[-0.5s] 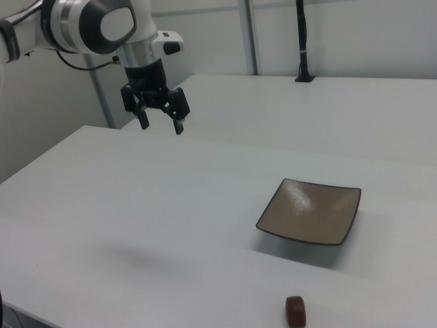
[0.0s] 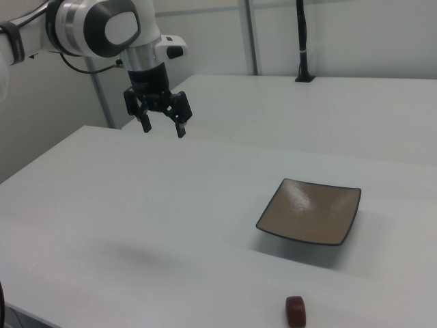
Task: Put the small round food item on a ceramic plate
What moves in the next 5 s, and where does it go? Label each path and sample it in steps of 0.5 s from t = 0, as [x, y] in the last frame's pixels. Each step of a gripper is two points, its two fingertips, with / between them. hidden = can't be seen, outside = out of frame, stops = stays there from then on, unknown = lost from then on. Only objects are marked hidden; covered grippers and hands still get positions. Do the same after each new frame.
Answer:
small round reddish-brown food item: [296, 312] [296, 312] [296, 312] [296, 312] [296, 312] [296, 312] [296, 312] [296, 312] [296, 311] [296, 269] [297, 226]
gripper: [181, 136]/[150, 131] [199, 139]/[164, 137] [236, 157]/[195, 159] [260, 193]/[218, 189] [286, 233]/[243, 230] [306, 272]/[262, 271] [314, 296]/[272, 299] [312, 311]/[282, 315] [301, 313]/[294, 314] [299, 268]/[293, 268] [300, 218]/[294, 218]

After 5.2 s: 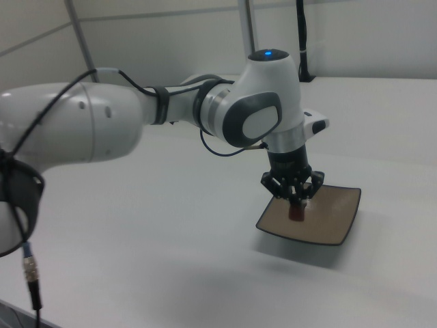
small round reddish-brown food item: [297, 208] [302, 212] [306, 217] [312, 218] stops
gripper: [301, 211]/[296, 211] [313, 209]/[309, 208] [312, 218]/[307, 217] [323, 218]/[294, 216] [325, 215]/[292, 213] [308, 177]/[273, 173] [225, 134]/[192, 127] [178, 129]/[147, 123] [173, 136]/[143, 130] stops

